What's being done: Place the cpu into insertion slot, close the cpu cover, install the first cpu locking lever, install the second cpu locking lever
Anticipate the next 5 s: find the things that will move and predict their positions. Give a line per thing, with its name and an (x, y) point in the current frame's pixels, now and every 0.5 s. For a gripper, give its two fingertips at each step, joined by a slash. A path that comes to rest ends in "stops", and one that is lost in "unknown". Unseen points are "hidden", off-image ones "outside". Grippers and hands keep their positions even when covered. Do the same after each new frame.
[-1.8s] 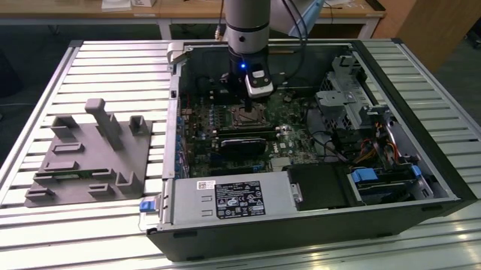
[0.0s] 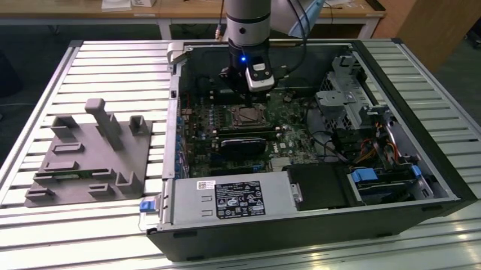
gripper: (250, 109)/(250, 109) (250, 109)/(250, 109) (251, 109)/(250, 109) (251, 109)/(251, 109) (251, 108)/(251, 108) (252, 110)/(252, 110) (253, 112)/(253, 112) (254, 115)/(254, 115) (255, 118)/(255, 118) stops

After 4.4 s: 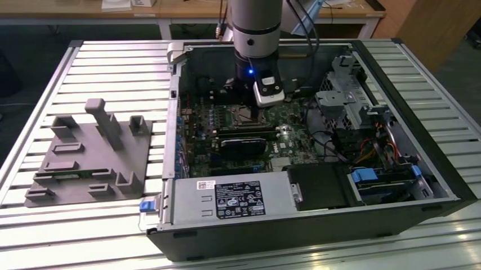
gripper: (256, 120)/(255, 120) (254, 121)/(254, 121) (254, 121)/(253, 121) (252, 122)/(252, 122) (248, 123)/(248, 123) (246, 124)/(245, 124) stops

